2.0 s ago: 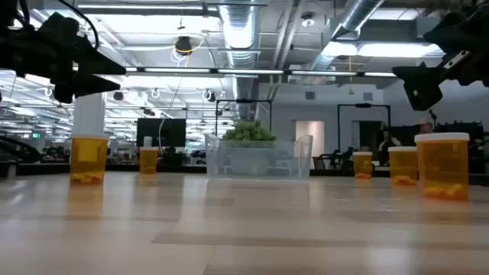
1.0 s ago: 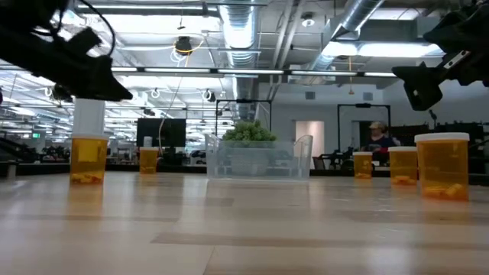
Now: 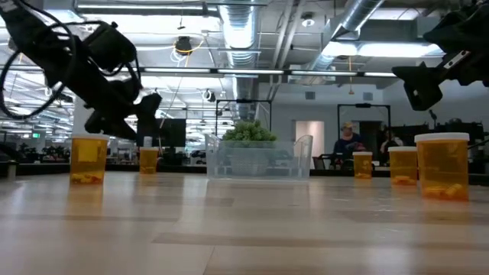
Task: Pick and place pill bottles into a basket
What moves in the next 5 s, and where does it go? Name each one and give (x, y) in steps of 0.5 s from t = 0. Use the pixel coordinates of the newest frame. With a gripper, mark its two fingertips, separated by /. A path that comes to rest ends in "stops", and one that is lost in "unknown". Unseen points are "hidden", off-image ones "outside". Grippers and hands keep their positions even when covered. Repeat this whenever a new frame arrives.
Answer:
robot's left gripper: (142, 142)/(162, 138) (134, 145)/(155, 148) (129, 148)/(151, 150) (142, 152)/(163, 149) (156, 137)/(175, 136) (149, 142)/(168, 145) (147, 148)/(166, 148) (144, 151)/(163, 151) (140, 154)/(159, 154) stops

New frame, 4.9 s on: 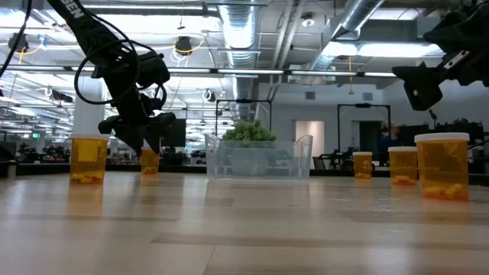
amber pill bottle with white cap: (150, 160) (172, 145) (194, 130) (218, 112) (220, 117) (223, 123) (227, 130) (231, 137) (234, 141) (246, 167) (244, 167)
robot's left gripper: (143, 154)/(156, 154) (155, 151)/(167, 150) (182, 138)/(194, 132) (212, 111)/(220, 100) (217, 113)/(225, 101) (213, 120)/(220, 111) (221, 114)/(227, 109) (229, 135)/(236, 134) (230, 135)/(237, 133) (225, 138)/(234, 136) (231, 129)/(241, 125)

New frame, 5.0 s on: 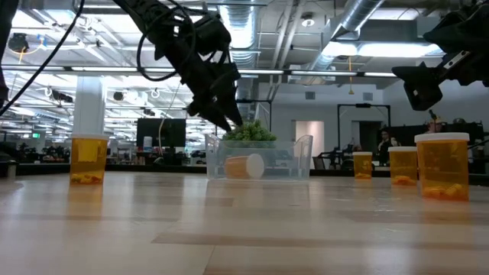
robot's left gripper: (231, 129)/(241, 125) (214, 92)/(223, 88) (180, 87)/(181, 84) (123, 103)/(116, 97) (116, 101)/(99, 92) (112, 104)/(93, 95) (115, 63)/(104, 52) (126, 14)/outside (114, 53)/(97, 30) (115, 92)/(102, 75) (96, 119)/(78, 106)

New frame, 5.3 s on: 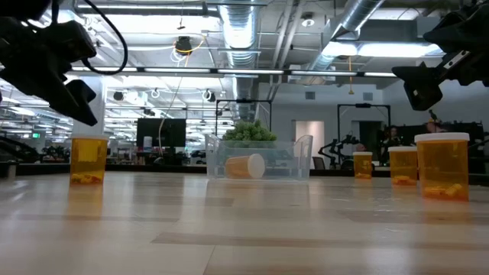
amber pill bottle with label: (89, 159) (89, 159) (89, 159) (92, 159) (133, 125) (173, 92) (198, 85) (217, 109) (218, 130) (218, 145) (223, 159)
robot's left gripper: (95, 123)/(76, 110) (90, 142)/(70, 135) (100, 155)/(80, 151) (112, 153)/(101, 151) (142, 130)/(139, 124) (181, 90)/(186, 78) (205, 82)/(209, 71) (226, 102)/(233, 96) (225, 132)/(232, 129) (222, 134)/(230, 131) (225, 129)/(238, 121)

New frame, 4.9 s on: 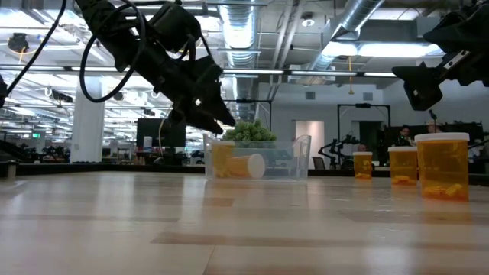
amber pill bottle with white cap: hidden hidden hidden hidden hidden hidden hidden hidden (0, 149) (34, 137) (77, 123)
robot's left gripper: (224, 131)/(235, 125) (239, 103)/(249, 90) (200, 83)/(205, 72) (124, 81)/(109, 68) (15, 61)/outside outside outside outside outside outside (99, 131)/(81, 124)

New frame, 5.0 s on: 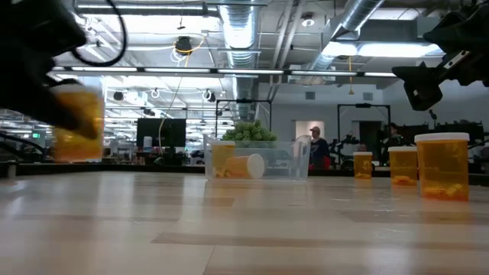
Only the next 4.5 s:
amber pill bottle with white cap: (77, 123) (164, 94) (235, 83) (269, 101) (282, 123) (285, 138) (285, 153) (287, 161) stops
robot's left gripper: (99, 131)/(81, 124) (195, 94)/(199, 83) (242, 89)/(248, 81) (274, 111)/(281, 105) (283, 127)/(291, 124) (285, 144)/(294, 142) (282, 145)/(293, 142) (282, 146)/(295, 141) (293, 114)/(303, 106) (258, 56)/(264, 48)

